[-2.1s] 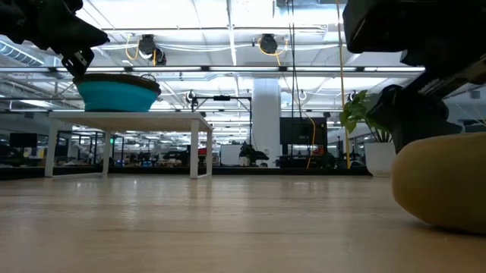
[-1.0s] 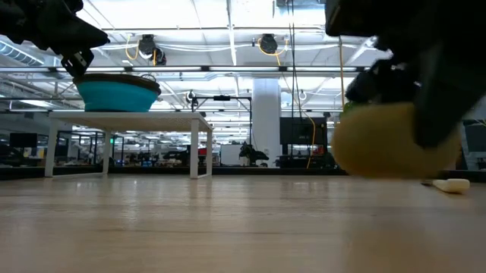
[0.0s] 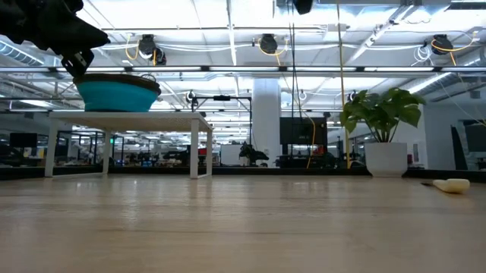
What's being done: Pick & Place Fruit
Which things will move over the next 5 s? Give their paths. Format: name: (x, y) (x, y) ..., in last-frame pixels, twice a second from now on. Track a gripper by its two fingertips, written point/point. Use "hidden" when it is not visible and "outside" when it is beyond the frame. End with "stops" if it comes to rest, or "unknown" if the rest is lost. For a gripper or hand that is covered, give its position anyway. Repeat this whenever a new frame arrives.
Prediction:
yellow-brown oval fruit: hidden hidden (233, 2) (233, 4) (233, 8) (236, 21) (239, 26) (241, 28) (244, 33) (246, 38) (246, 36)
robot's left gripper: (108, 41)/(106, 39) (109, 41)/(107, 38) (113, 44)/(113, 41) (113, 44)/(113, 41) (113, 44)/(113, 42) (133, 21)/(132, 18) (165, 16)/(164, 13) outside (208, 8)/(208, 5) (207, 30)/(210, 9) (209, 35)/outside
robot's right gripper: outside outside outside/(235, 12) outside/(233, 3) outside/(232, 6) (238, 26)/(242, 35) (241, 27)/(241, 26) (248, 41)/(247, 37) stops

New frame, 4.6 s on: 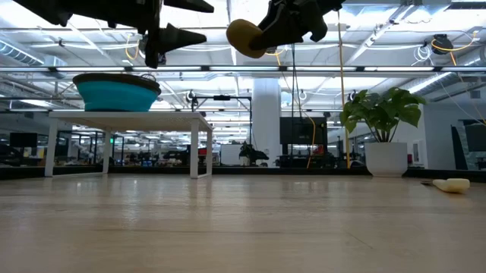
yellow-brown oval fruit: (247, 39) (246, 35) (246, 31) (246, 27) (247, 36) (232, 16) (200, 13) (162, 23) (140, 39) (134, 52) (133, 59)
robot's left gripper: (207, 35)/(211, 8) (212, 33)/outside (242, 42)/(252, 5) (245, 38)/(253, 7) (245, 40)/(251, 17) (235, 22)/(241, 0) (200, 13)/outside (156, 17)/(167, 12) (138, 35)/(149, 33) (132, 49)/(145, 48) (131, 55)/(144, 54)
robot's right gripper: (251, 45)/(249, 41) (249, 41)/(247, 37) (251, 38)/(249, 33) (252, 32)/(250, 28) (266, 49)/(262, 47) (311, 89)/(302, 87) (316, 93)/(315, 93) (304, 60)/(304, 60) (319, 8)/(318, 8) outside (382, 7)/(382, 7)

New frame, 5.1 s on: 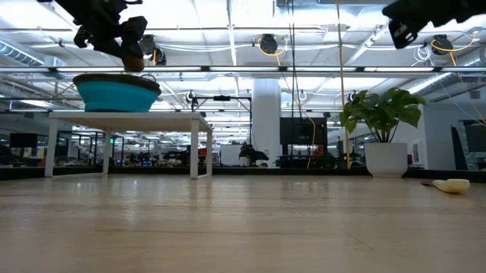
robot's left gripper: (131, 56)/(143, 55) (124, 63)/(137, 62) (123, 77)/(135, 76) (120, 82)/(132, 82) (114, 84)/(133, 84) (130, 60)/(147, 49) (144, 30)/(147, 19) (146, 5)/(146, 4) (146, 1)/(146, 1) (124, 1)/(124, 1) (113, 0)/outside
robot's right gripper: (384, 14)/(383, 14) (387, 26)/(387, 26) (386, 26)/(386, 26) (386, 26)/(386, 26) (386, 23)/(386, 23) (382, 14)/(382, 14) (366, 51)/(366, 51) (358, 55)/(358, 55) (366, 51)/(366, 51) (402, 59)/(402, 59) (440, 77)/(440, 77)

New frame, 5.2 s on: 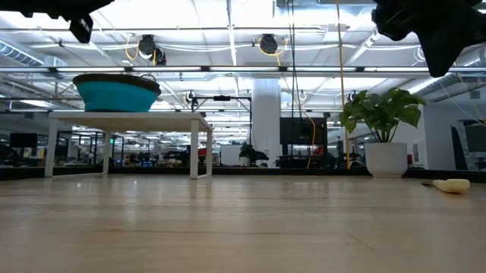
knife with cream handle: (448, 186) (448, 186) (448, 186) (448, 186) (448, 185) (452, 186) (451, 186) (410, 185) (376, 184) stops
robot's right gripper: (437, 76)/(437, 76) (438, 77)/(439, 77) (437, 103)/(469, 105) (427, 146)/(466, 150) (421, 170)/(455, 177) (436, 189)/(462, 195) (445, 193)/(458, 195) (415, 175)/(422, 177) (395, 163)/(395, 164) (383, 158)/(385, 159) (373, 154)/(391, 163)

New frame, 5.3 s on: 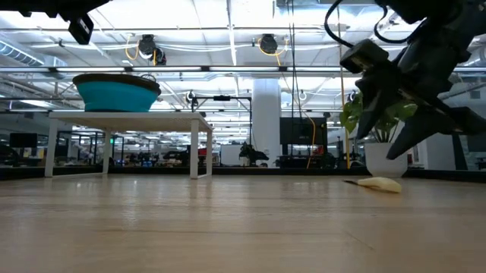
knife with cream handle: (376, 184) (376, 184) (376, 184) (376, 184) (376, 184) (376, 184) (373, 184) (370, 184) (357, 160) (318, 115) (262, 56)
robot's left gripper: outside (111, 5)/(110, 3) (111, 5)/(110, 3) (111, 5)/(110, 3) (110, 13)/(108, 11) (110, 13)/(108, 11) (110, 13)/(109, 10) (110, 12)/(109, 10) (110, 12)/(109, 10) (114, 4)/(113, 2) (155, 2)/outside
robot's right gripper: (356, 138)/(384, 157) (356, 130)/(381, 147) (340, 106)/(360, 122) (344, 101)/(367, 111) (364, 133)/(390, 134) (362, 161)/(387, 161) (363, 185)/(384, 185) (376, 200)/(389, 200) (359, 175)/(368, 177) (293, 97)/(299, 102) (260, 59)/(265, 65)

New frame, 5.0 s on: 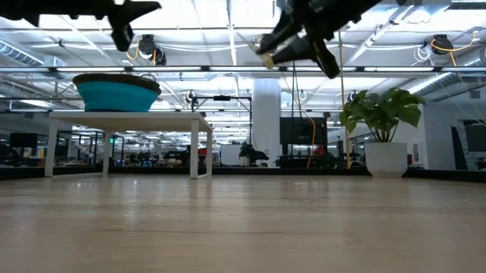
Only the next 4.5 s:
knife with cream handle: (258, 52) (252, 17) (254, 4) (254, 0) hidden hidden hidden hidden hidden hidden
robot's left gripper: (158, 2)/outside outside outside outside outside outside outside outside outside outside
robot's right gripper: (258, 55)/(262, 61) (250, 7)/(252, 15) outside/(251, 2) outside outside outside outside outside outside outside

